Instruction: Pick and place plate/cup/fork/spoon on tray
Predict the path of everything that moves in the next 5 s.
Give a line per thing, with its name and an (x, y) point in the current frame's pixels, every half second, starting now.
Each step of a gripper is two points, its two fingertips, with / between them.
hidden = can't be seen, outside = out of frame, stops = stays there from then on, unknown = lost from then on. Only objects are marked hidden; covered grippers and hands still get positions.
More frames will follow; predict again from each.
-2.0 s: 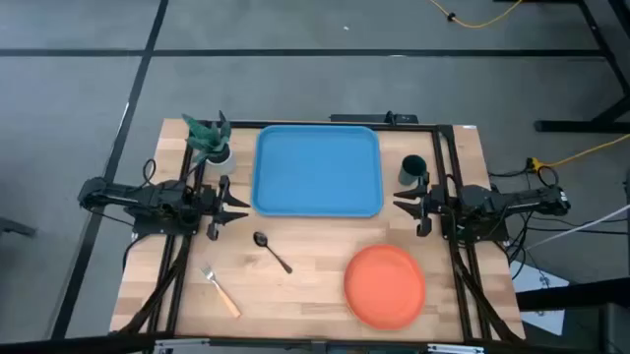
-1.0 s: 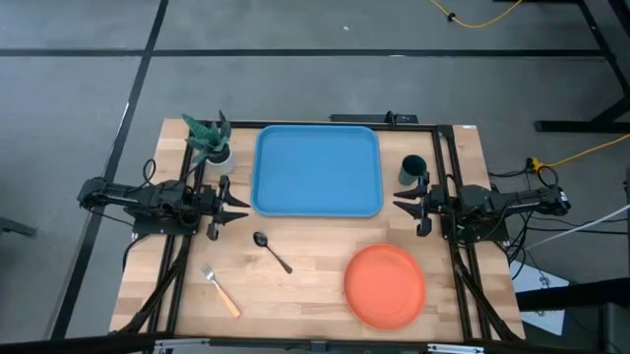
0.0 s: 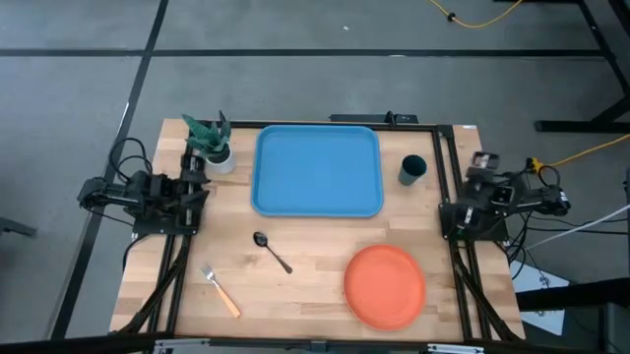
dark green cup: (411, 170) (411, 170) (411, 170) (411, 170) (411, 170) (383, 147) (365, 139) (359, 141) stops
robot's left gripper: (209, 179)/(209, 188) (213, 185)/(213, 194) (213, 182)/(214, 192) (216, 172)/(218, 181) stops
robot's right gripper: (469, 184)/(472, 174) (430, 109)/(439, 105) (417, 120)/(424, 118) (404, 165)/(410, 163) (403, 175)/(408, 172) (385, 154)/(385, 153) (359, 132)/(359, 132) (351, 145)/(352, 145) (349, 147)/(353, 143) (350, 175)/(353, 170) (391, 229)/(395, 223)

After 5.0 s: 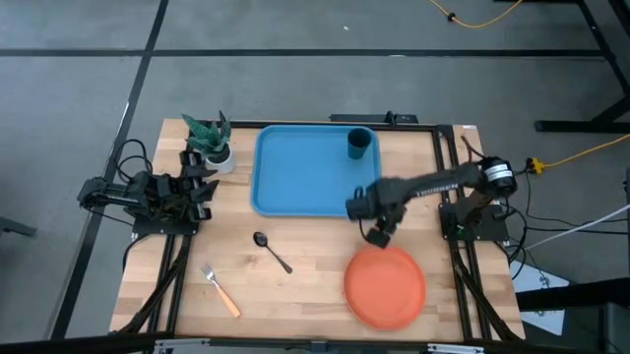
orange plate: (384, 286) (384, 285) (378, 286) (354, 272) (312, 186) (294, 143) (293, 165) (299, 170) stops
robot's left gripper: (217, 170)/(218, 179) (208, 178)/(208, 187) (208, 176)/(209, 185) (208, 176)/(208, 185) (207, 176)/(208, 185) (207, 175)/(208, 184) stops
robot's right gripper: (391, 229)/(395, 223) (394, 247)/(396, 241) (391, 255)/(393, 250) (371, 241)/(371, 241) (327, 152)/(327, 152) (325, 112)/(325, 112) (316, 140)/(316, 140) (321, 147)/(323, 145) (318, 146)/(320, 144) (328, 152)/(329, 148) (374, 194)/(376, 191)

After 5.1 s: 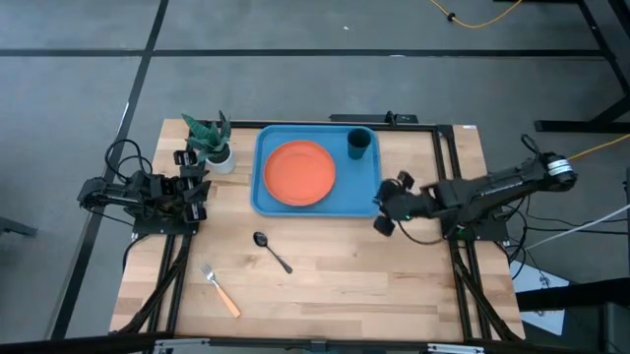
fork with peach handle: (220, 290) (220, 290) (220, 290) (220, 290) (220, 290) (220, 290) (220, 290) (225, 288) (237, 285) (256, 272) (273, 256)
dark metal spoon: (272, 252) (272, 252) (272, 252) (272, 252) (272, 252) (272, 252) (272, 252) (272, 252) (272, 252) (285, 242) (305, 226)
robot's left gripper: (208, 171)/(210, 180) (211, 172)/(213, 181) (238, 174)/(238, 181) (237, 207)/(237, 211) (206, 271)/(211, 272) (213, 280)/(217, 282) (193, 292)/(199, 295) (211, 282)/(216, 285) (233, 263)/(237, 268) (270, 248)/(272, 253) (297, 257)/(297, 262)
robot's right gripper: (372, 201)/(374, 198) (370, 214)/(370, 210) (381, 208)/(381, 204) (385, 205)/(385, 201) (386, 204)/(386, 200) (385, 205)/(385, 201) (384, 206)/(384, 203) (384, 206)/(384, 203) (384, 206)/(384, 203) (384, 206)/(384, 203) (383, 213)/(383, 209)

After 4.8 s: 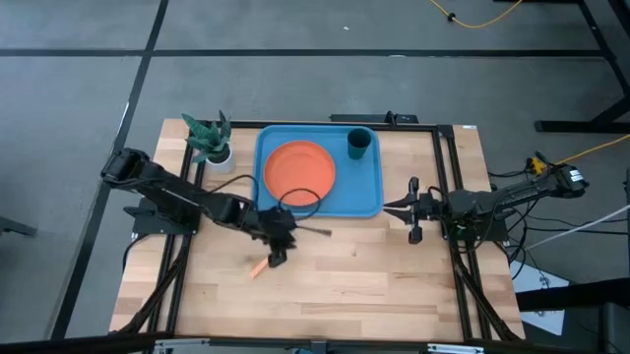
dark metal spoon: (305, 228) (305, 223) (305, 223) (305, 223) (305, 223) (306, 224) (312, 230) (320, 239) hidden (311, 264) (309, 258)
robot's left gripper: (296, 244)/(297, 249) (274, 273)/(276, 278) (297, 255)/(297, 255) (292, 228)/(292, 228) (305, 220)/(305, 220) (305, 221)/(305, 221) (310, 225)/(310, 225) (332, 239)/(332, 239) (343, 246)/(343, 246) (332, 279)/(332, 279) (320, 276)/(320, 276)

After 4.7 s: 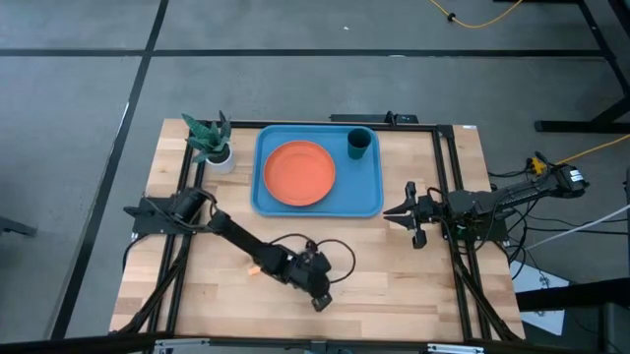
fork with peach handle: (276, 259) (276, 259) (276, 259) (276, 259) (276, 261) (270, 257) (262, 251) (262, 251) (266, 250) (275, 250) (277, 250)
dark metal spoon: (311, 264) (308, 255) (305, 246) stops
robot's left gripper: (326, 287)/(326, 287) (317, 270)/(317, 270) (295, 262)/(295, 262) (298, 267)/(298, 267) (297, 260)/(297, 260) (285, 249)/(285, 249) (278, 244)/(278, 244) (240, 249)/(240, 249) (254, 251)/(254, 251) (285, 246)/(285, 246) (301, 250)/(301, 250)

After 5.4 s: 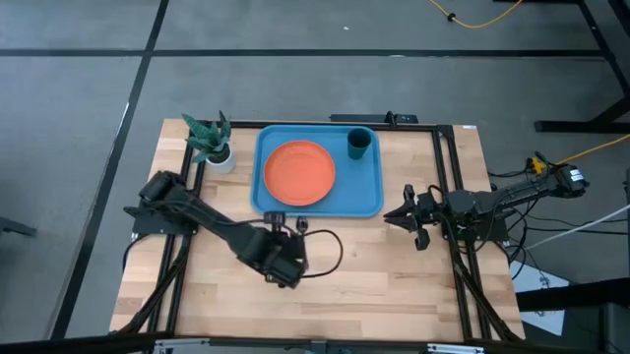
dark metal spoon: (303, 243) (303, 243) (303, 243) (314, 244) (328, 245) (342, 247) (346, 247) (351, 247) (366, 244) stops
robot's left gripper: (287, 241)/(287, 241) (299, 237)/(299, 237) (303, 241)/(303, 241) (318, 245)/(318, 245) (309, 241)/(309, 241) (327, 226)/(327, 226) (313, 242)/(313, 242) (339, 263)/(339, 263) (359, 270)/(359, 270) (293, 245)/(293, 245) (250, 244)/(250, 244)

